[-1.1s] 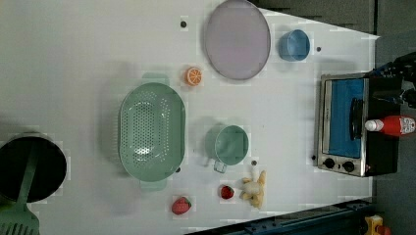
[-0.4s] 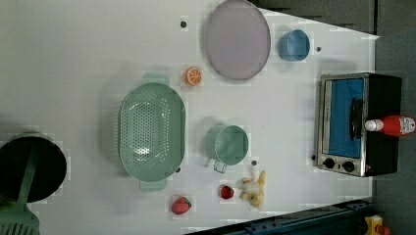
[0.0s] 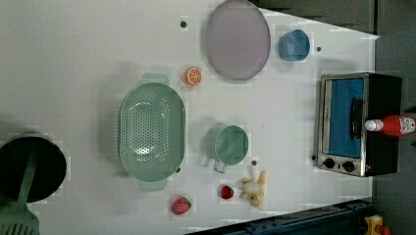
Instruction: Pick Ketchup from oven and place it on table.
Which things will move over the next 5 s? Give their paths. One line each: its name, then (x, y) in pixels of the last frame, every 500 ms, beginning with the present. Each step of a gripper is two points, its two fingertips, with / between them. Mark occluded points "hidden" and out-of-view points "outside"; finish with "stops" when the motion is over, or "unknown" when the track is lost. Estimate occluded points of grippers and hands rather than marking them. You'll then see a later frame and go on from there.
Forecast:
red ketchup bottle: (394, 125) (394, 125) (394, 125) (393, 126) (392, 126) (401, 114) (407, 99) (334, 101) (281, 119) (274, 116) (270, 114)
black robot gripper: outside outside outside outside (399, 114)/(398, 141) outside outside (325, 87)/(341, 109) (276, 106)/(290, 124) (276, 99)/(290, 119) (291, 94)/(305, 116)

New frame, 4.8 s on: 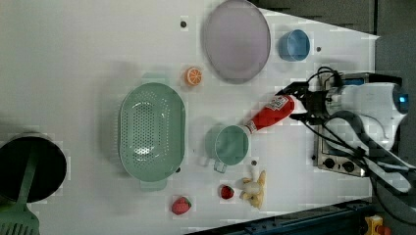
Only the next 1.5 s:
black robot gripper: (276, 95)/(290, 116) (314, 92)/(329, 117) (351, 89)/(368, 118) (385, 86)/(402, 118)

